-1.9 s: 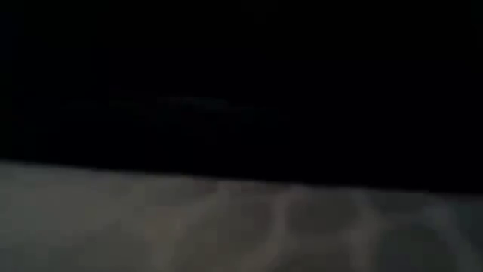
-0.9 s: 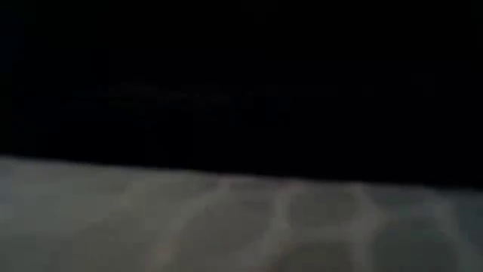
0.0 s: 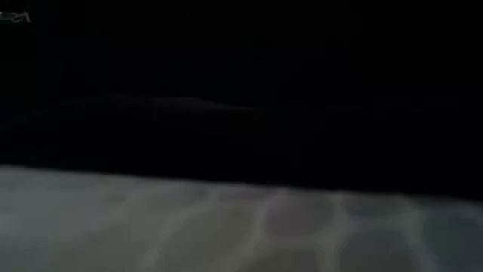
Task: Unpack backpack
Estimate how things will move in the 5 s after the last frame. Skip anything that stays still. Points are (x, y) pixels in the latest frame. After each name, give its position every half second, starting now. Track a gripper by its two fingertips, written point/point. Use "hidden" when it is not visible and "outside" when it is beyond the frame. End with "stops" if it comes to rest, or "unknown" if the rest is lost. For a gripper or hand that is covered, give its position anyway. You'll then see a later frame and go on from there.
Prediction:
black backpack with white mesh padding: (241, 138) (241, 137) (241, 134) (242, 136) (243, 136) (243, 137) (252, 140) (260, 143) (266, 146) stops

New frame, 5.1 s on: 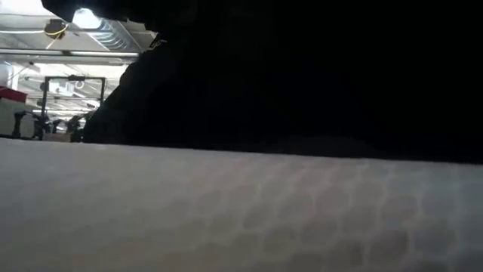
left gripper: (166, 39)/(185, 33) (165, 42)/(184, 36) (166, 44)/(185, 38) (167, 46)/(186, 40) (166, 43)/(185, 37) (166, 40)/(185, 34) (168, 51)/(186, 45) (168, 56)/(187, 49) stops

